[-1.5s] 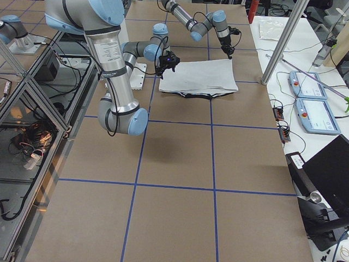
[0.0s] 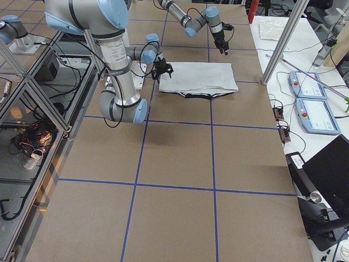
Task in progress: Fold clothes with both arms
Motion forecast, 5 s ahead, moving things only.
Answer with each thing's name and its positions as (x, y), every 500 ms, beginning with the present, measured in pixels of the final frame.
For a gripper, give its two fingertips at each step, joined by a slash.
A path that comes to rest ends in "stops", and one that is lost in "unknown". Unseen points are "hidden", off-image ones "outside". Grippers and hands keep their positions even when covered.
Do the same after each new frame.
grey garment with black trim: (198, 80) (199, 80) (200, 80) (200, 80) (200, 80) (200, 80) (200, 80) (200, 80) (200, 80) (195, 79) (187, 78)
robot's left gripper: (222, 54)/(226, 55) (222, 54)/(226, 55) (222, 54)/(226, 55) (221, 53)/(226, 55) (207, 52)/(211, 52) (181, 57)/(185, 58) (167, 63)/(172, 64) (164, 63)/(168, 65) (163, 64)/(166, 66) (163, 64)/(163, 64) (157, 55)/(157, 55)
robot's right gripper: (170, 80)/(159, 84) (169, 82)/(158, 86) (166, 85)/(163, 86) (167, 85)/(166, 86) (167, 84)/(166, 85) (166, 84)/(166, 84) (166, 84)/(165, 84) (166, 83)/(165, 83) (166, 83)/(165, 83) (165, 83)/(164, 83) (154, 76)/(154, 76)

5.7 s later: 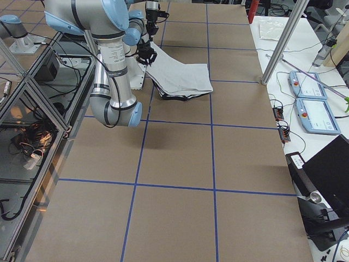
grey garment with black trim: (178, 76) (184, 79) (189, 79) (193, 79) stops
robot's left gripper: (151, 42)/(151, 42) (164, 44)/(165, 44) (185, 47)/(185, 47) (203, 54)/(203, 54) (214, 54)/(217, 54) (217, 47)/(223, 49) (217, 36)/(219, 40) (218, 12)/(216, 17) outside outside outside
robot's right gripper: (150, 69)/(150, 69) (169, 66)/(168, 67) (187, 70)/(187, 70) (198, 73)/(197, 73) (220, 76)/(215, 79) (232, 83)/(224, 91) (235, 104)/(230, 115) (233, 132)/(232, 147) (220, 157)/(222, 175) (212, 163)/(214, 182) (206, 152)/(208, 171)

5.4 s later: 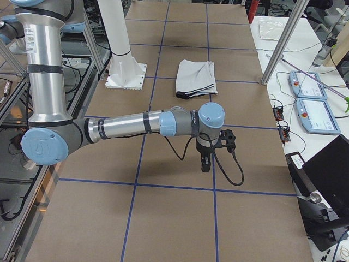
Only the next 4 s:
robot's right gripper: (202, 150)/(204, 169) (200, 150)/(202, 168) (201, 150)/(203, 168) (202, 150)/(204, 168) (200, 153)/(202, 171) (197, 157)/(198, 175) (195, 157)/(195, 176) stops

